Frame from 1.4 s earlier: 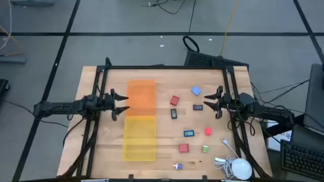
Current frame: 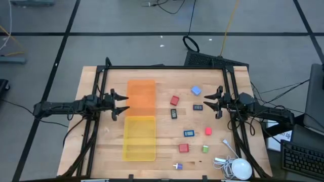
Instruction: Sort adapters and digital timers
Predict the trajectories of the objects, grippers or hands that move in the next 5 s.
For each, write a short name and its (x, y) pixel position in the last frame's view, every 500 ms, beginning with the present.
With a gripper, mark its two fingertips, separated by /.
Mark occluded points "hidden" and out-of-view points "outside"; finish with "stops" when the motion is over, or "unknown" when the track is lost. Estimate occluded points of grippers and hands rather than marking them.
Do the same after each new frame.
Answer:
light blue adapter: (196, 90) (196, 90) (196, 90) (196, 90) (196, 90) (196, 90) (196, 90) (194, 92) (182, 93) (170, 92) (170, 93)
robot's left gripper: (129, 99)/(130, 107) (129, 99)/(130, 107) (129, 99)/(130, 107) (129, 99)/(130, 107) (129, 99)/(130, 107) (129, 99)/(130, 107) (129, 99)/(130, 107) (129, 99)/(130, 107) (128, 96)/(130, 103) (129, 91)/(131, 96) (145, 89)/(148, 97)
robot's right gripper: (203, 102)/(203, 98) (203, 102)/(203, 98) (204, 102)/(204, 97) (203, 98)/(204, 94) (196, 97)/(202, 90) (195, 94)/(201, 87) (193, 94)/(199, 88) (192, 97)/(195, 92) (180, 97)/(182, 91) (170, 96)/(171, 89) (169, 97)/(171, 90)

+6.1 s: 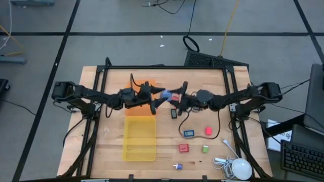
light blue adapter: (166, 96) (165, 96) (165, 96) (161, 89) (144, 87) (132, 86) (132, 88) (133, 90) (133, 92) (134, 95) (135, 98)
robot's left gripper: (165, 90)/(168, 98) (165, 91)/(168, 98) (166, 93)/(168, 96) (161, 87)/(163, 91) (142, 86)/(144, 89) (132, 85)/(135, 88) (130, 86)/(132, 88) (133, 89)/(135, 91) (134, 89)/(137, 92) (135, 88)/(138, 90) (136, 85)/(139, 89)
robot's right gripper: (166, 99)/(167, 92) (164, 99)/(166, 93) (165, 98)/(166, 92) (168, 94)/(172, 84) (177, 91)/(182, 80) (182, 83)/(188, 74) (182, 83)/(185, 75) (182, 82)/(185, 74) (182, 82)/(185, 74) (182, 82)/(185, 74) (185, 97)/(186, 88)

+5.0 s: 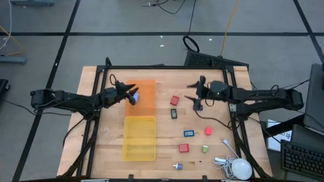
purple digital timer: (198, 107) (198, 107) (198, 107) (198, 108) (195, 106) (186, 94) (182, 90) (179, 91) stops
robot's left gripper: (136, 85)/(139, 89) (143, 86)/(146, 93) (145, 87)/(148, 97) (145, 88)/(148, 98) (145, 88)/(148, 98) (145, 88)/(149, 97) (157, 88)/(159, 95) (170, 89)/(173, 95) (174, 88)/(177, 95) stops
robot's right gripper: (185, 97)/(186, 88) (194, 110)/(195, 102) (199, 110)/(200, 103) (200, 112)/(201, 106) (198, 112)/(199, 108) (186, 97)/(186, 92) (184, 92)/(185, 88) (181, 93)/(182, 88) stops

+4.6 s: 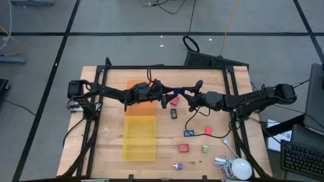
purple digital timer: (179, 91) (179, 91) (179, 91) (179, 91) (179, 91) (179, 91) (179, 88) (173, 92) (158, 110) (144, 126) (139, 133)
robot's left gripper: (174, 90)/(177, 95) (174, 89)/(176, 92) (174, 89)/(176, 92) (174, 88)/(177, 94) (174, 89)/(176, 93) (175, 90)/(176, 93) (175, 89)/(176, 90) (171, 90)/(172, 92) (152, 112)/(152, 114) (139, 127)/(138, 129) (135, 131)/(134, 132)
robot's right gripper: (181, 93)/(182, 88) (181, 93)/(182, 88) (181, 93)/(182, 88) (181, 93)/(182, 88) (181, 93)/(182, 88) (181, 93)/(182, 88) (181, 91)/(184, 85) (190, 95)/(192, 88) (194, 104)/(194, 97) (198, 103)/(198, 96) (199, 102)/(199, 95)

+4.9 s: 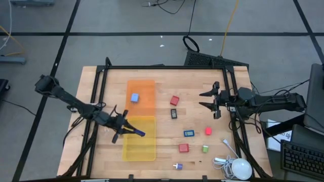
small bright pink adapter: (208, 131) (208, 131) (208, 131) (208, 131) (208, 131) (208, 131) (208, 131) (208, 131) (208, 131) (205, 123) (202, 112)
robot's left gripper: (136, 131)/(135, 133) (134, 131)/(134, 133) (134, 128)/(134, 135) (135, 128)/(134, 136) (136, 129)/(135, 136) (136, 127)/(135, 135) (136, 126)/(135, 134) (136, 126)/(136, 134) stops
robot's right gripper: (199, 102)/(199, 95) (200, 102)/(199, 95) (199, 102)/(199, 95) (197, 103)/(197, 97) (198, 131)/(194, 123) (213, 151)/(203, 138) (206, 133)/(205, 123) (209, 135)/(208, 126) (209, 134)/(209, 128) (208, 132)/(208, 126) (202, 119)/(203, 114)

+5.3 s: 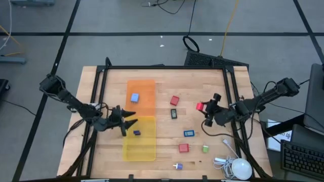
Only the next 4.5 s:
small bright pink adapter: (200, 106) (196, 99) (192, 91) (188, 94) (182, 100) stops
robot's left gripper: (136, 113)/(138, 119) (141, 99)/(144, 103) (142, 93)/(144, 95) (159, 96)/(162, 98) (170, 101)/(172, 104) (170, 102)/(172, 106) (170, 101)/(172, 105) (173, 99)/(174, 101) (176, 98)/(178, 100) (184, 102)/(185, 104)
robot's right gripper: (199, 109)/(201, 103) (197, 90)/(200, 85) (191, 89)/(193, 84) (187, 98)/(188, 92) (182, 104)/(183, 97) stops

